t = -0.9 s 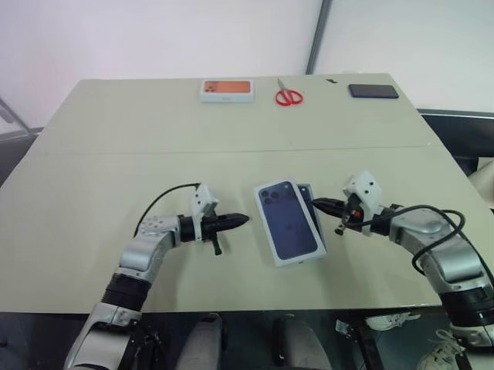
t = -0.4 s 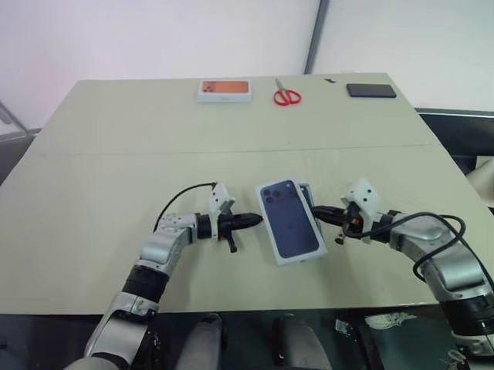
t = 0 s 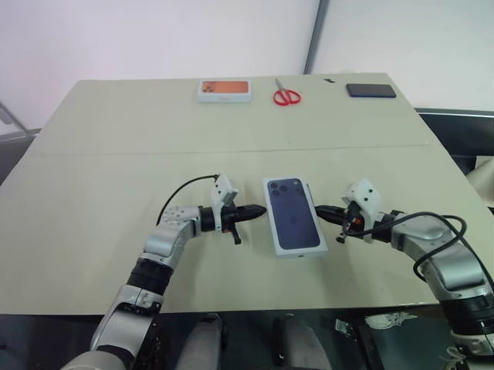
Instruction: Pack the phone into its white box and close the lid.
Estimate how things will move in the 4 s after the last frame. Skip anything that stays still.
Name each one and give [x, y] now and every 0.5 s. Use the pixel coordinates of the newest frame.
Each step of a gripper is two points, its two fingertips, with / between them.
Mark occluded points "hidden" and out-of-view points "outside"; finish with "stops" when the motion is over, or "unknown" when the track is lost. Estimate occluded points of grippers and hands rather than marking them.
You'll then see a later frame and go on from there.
left gripper: [267, 210]/[266, 208] [271, 210]/[269, 208] [273, 209]/[272, 207] [275, 209]/[274, 207] [276, 198]/[275, 197] [285, 191]/[283, 190] [297, 207]/[294, 204] [288, 203]/[283, 194] [271, 196]/[260, 178]
right gripper: [314, 209]/[316, 207] [317, 208]/[319, 206] [320, 209]/[322, 208] [323, 212]/[325, 211] [325, 201]/[327, 199] [317, 198]/[319, 197] [309, 219]/[312, 216] [302, 214]/[307, 206] [296, 209]/[306, 192]

